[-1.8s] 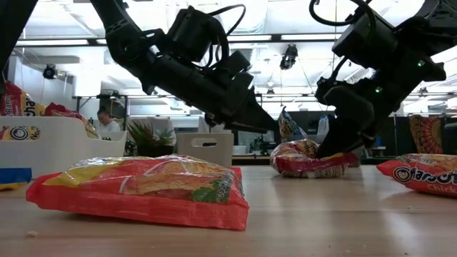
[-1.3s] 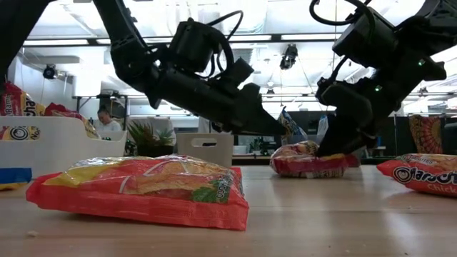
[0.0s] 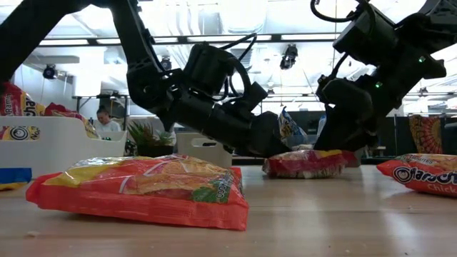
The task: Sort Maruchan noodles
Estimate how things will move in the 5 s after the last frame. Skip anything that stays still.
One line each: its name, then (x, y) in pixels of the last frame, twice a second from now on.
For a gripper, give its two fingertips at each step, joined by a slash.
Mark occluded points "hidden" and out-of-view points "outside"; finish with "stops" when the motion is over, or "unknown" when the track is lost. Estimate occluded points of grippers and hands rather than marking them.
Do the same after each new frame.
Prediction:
dark red Maruchan ramen packet: (308, 162) (306, 158) (295, 161) (295, 161) (295, 162) (294, 162) (294, 163) (299, 151) (294, 102) (250, 89) (201, 159)
robot's left gripper: (290, 156)/(291, 156) (289, 139)/(289, 139) (278, 86)/(278, 86) (269, 80)/(269, 80) (282, 125)/(289, 126) (289, 142)/(298, 144) (290, 149)/(293, 149) (294, 139)/(294, 139) (289, 69)/(289, 69) (236, 12)/(236, 12) outside
robot's right gripper: (313, 156)/(320, 162) (312, 109)/(317, 121) (323, 59)/(322, 77) (330, 65)/(330, 83) (371, 100)/(371, 120) (391, 113)/(389, 131) (388, 114)/(385, 131) (378, 116)/(376, 131) (347, 105)/(344, 123) (340, 90)/(336, 108) (338, 89)/(334, 106)

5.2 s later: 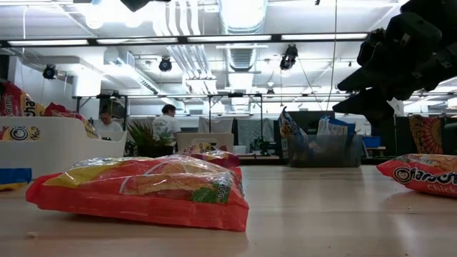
dark red Maruchan ramen packet: (201, 159) (201, 159) (201, 159) (201, 159) (196, 161) (192, 158) (149, 128) (96, 92) (66, 107) (52, 114) (41, 117)
red and yellow Maruchan ramen packet: (14, 111) (14, 111) (14, 111) (14, 111) (14, 111) (14, 111) (14, 111) (14, 111) (11, 111) (7, 112) (2, 112)
red and yellow Maruchan ramen packet: (67, 128) (67, 128) (67, 128) (67, 128) (67, 128) (67, 128) (67, 128) (67, 128) (67, 134) (64, 137) (61, 141)
robot's left gripper: (171, 1)/(171, 1) (167, 40)/(167, 40) (181, 93)/(182, 93) (211, 134)/(211, 138) (208, 158)/(208, 157) (205, 161)/(205, 160) (213, 103)/(213, 103) (121, 76)/(121, 76) (83, 112)/(83, 112) (68, 124)/(65, 124) (75, 103)/(69, 101)

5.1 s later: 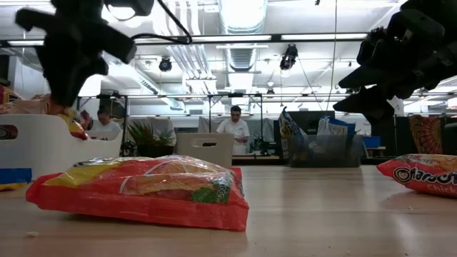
orange Maruchan chicken ramen packet: hidden hidden hidden hidden hidden hidden (417, 165) (320, 166) (308, 166) stops
robot's left gripper: (68, 106)/(62, 105) (70, 139)/(68, 139) (166, 82)/(165, 81) (227, 46)/(226, 46) (225, 59)/(225, 59) (223, 63)/(223, 64) (223, 59)/(224, 60) (225, 61)/(225, 62) (251, 87)/(251, 87) (280, 128)/(281, 129) (280, 140)/(280, 141)
robot's right gripper: (339, 86)/(334, 105) (339, 86)/(335, 105) (344, 81)/(341, 106) (355, 53)/(354, 85) outside outside outside (317, 126)/(317, 126) (353, 117)/(353, 117) (360, 136)/(362, 137) (356, 132)/(370, 144)

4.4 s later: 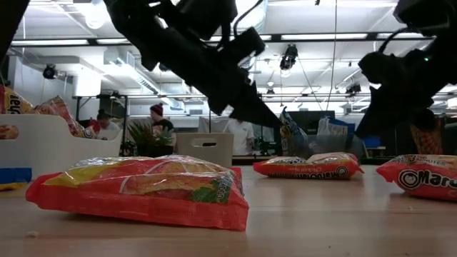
orange Maruchan chicken ramen packet: (308, 166) (308, 166) (308, 166) (308, 166) (307, 166) (307, 166) (308, 165) (308, 158) (307, 158) (303, 133) (284, 110)
robot's left gripper: (279, 123)/(279, 124) (280, 140)/(280, 141) (280, 156)/(281, 157) (280, 164)/(281, 165) (273, 155)/(273, 156) (272, 169)/(273, 171) (272, 170)/(273, 171) (274, 169)/(274, 170) (275, 166)/(276, 167) (265, 113)/(265, 114) (240, 29)/(240, 29)
robot's right gripper: (358, 133)/(358, 134) (359, 134)/(371, 145) (348, 122)/(365, 137) (347, 126)/(365, 144) (347, 136)/(366, 157) (341, 142)/(360, 162) (320, 154)/(337, 171) (303, 141)/(316, 154) (310, 148)/(310, 149) (305, 110)/(305, 111) (301, 88)/(302, 88)

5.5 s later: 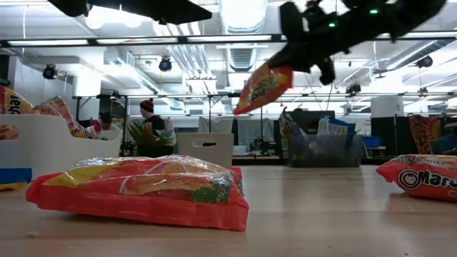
orange Maruchan chicken ramen packet: (264, 88) (239, 115) (220, 140) stops
orange Maruchan chicken ramen packet: (436, 176) (436, 176) (436, 176) (436, 176) (436, 176) (436, 176) (399, 174) (311, 167) (282, 164) (270, 163) (270, 163)
robot's left gripper: (210, 16)/(211, 16) (202, 20)/(203, 21) (201, 21)/(202, 21) (201, 20)/(202, 21) (201, 20)/(202, 21) (201, 20)/(202, 20) (201, 16)/(202, 16) (201, 14)/(203, 13) (201, 53)/(202, 53) (224, 108)/(225, 108) (242, 141)/(243, 142)
robot's right gripper: (271, 64)/(272, 65) (240, 89)/(241, 89) (219, 115)/(221, 115) (208, 115)/(220, 116) (224, 87)/(240, 91) (296, 81)/(299, 100) outside (323, 157)/(331, 158) (310, 145)/(316, 146) (315, 122)/(323, 128) (316, 128)/(331, 138)

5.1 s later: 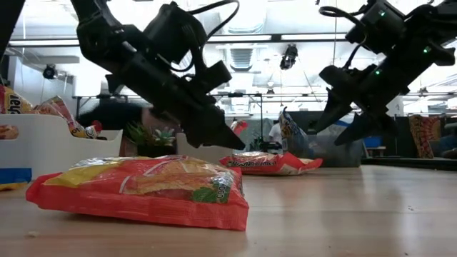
orange Maruchan chicken ramen packet: (270, 163) (270, 163) (272, 164) (270, 162) (268, 160) (263, 159) (261, 154) (231, 116) (217, 99) (214, 129) (215, 134)
robot's left gripper: (241, 144)/(242, 145) (242, 155)/(243, 156) (232, 156)/(233, 157) (229, 168)/(230, 170) (232, 168)/(233, 170) (232, 168)/(233, 169) (228, 134)/(228, 135) (200, 58)/(200, 58) (166, 41)/(167, 41) stops
robot's right gripper: (317, 129)/(333, 140) (305, 135)/(323, 151) (285, 155)/(303, 169) (267, 149)/(283, 168) (268, 149)/(279, 164) (271, 153)/(276, 158) (269, 140)/(270, 142) (239, 98)/(240, 100) (222, 72)/(224, 73) (221, 115)/(223, 115) (220, 107)/(231, 106)

